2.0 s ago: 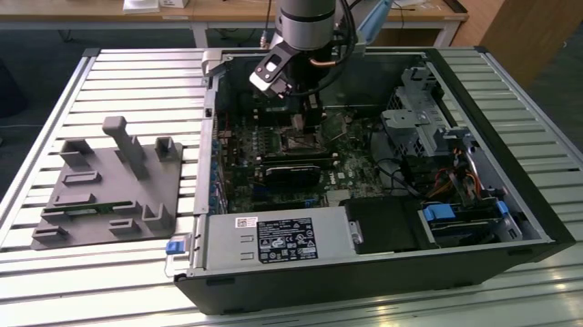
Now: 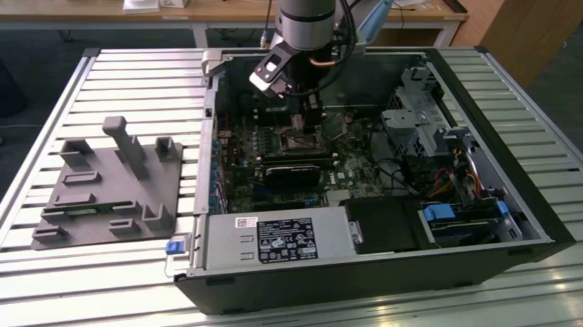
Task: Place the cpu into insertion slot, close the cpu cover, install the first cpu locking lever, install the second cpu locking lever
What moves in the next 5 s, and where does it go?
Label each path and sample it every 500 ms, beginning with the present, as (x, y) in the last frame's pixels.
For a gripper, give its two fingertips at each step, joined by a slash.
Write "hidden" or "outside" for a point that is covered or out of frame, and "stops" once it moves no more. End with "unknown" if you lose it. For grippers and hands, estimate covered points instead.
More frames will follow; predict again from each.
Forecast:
square CPU chip: (304, 122) (304, 122) (304, 124) (304, 125) (304, 126) (303, 127) (302, 128) (302, 129) stops

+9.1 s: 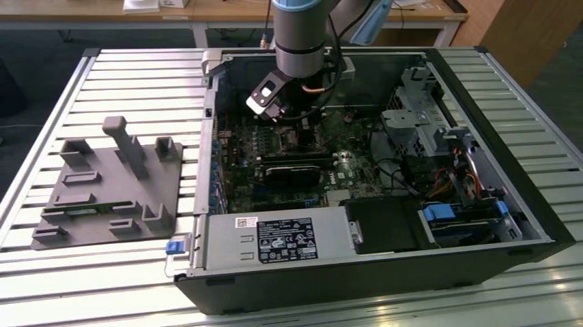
gripper: (301, 153)/(298, 137) (302, 154)/(298, 136) (302, 154)/(298, 136) (302, 154)/(298, 136) (301, 153)/(298, 137) (302, 153)/(299, 137) (302, 154)/(298, 136) (302, 152)/(298, 134) (302, 148)/(299, 133) (301, 144)/(299, 135) (300, 139)/(300, 138)

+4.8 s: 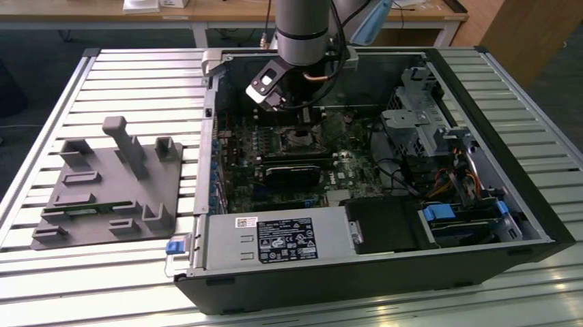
gripper: (301, 141)/(300, 137) (300, 139)/(300, 138) (300, 138)/(300, 138) (301, 137)/(300, 137) (301, 133)/(301, 133) (301, 128)/(301, 128) (302, 121)/(302, 120) (303, 122)/(303, 122) (305, 126)/(305, 126) (315, 126)/(314, 126) (321, 126)/(321, 126)

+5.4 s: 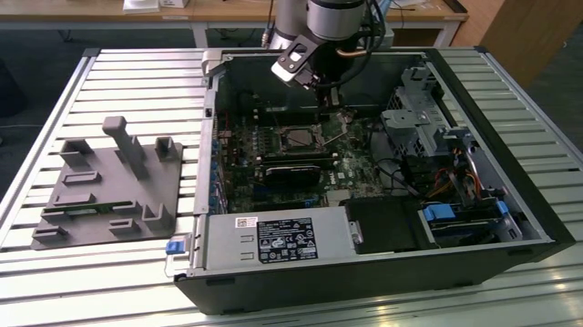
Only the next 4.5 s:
gripper: (321, 127)/(321, 127) (325, 128)/(325, 128) (330, 127)/(330, 127) (334, 126)/(334, 126) (338, 125)/(338, 125) (341, 125)/(341, 124) (345, 124)/(345, 124) (348, 124)/(348, 124) stops

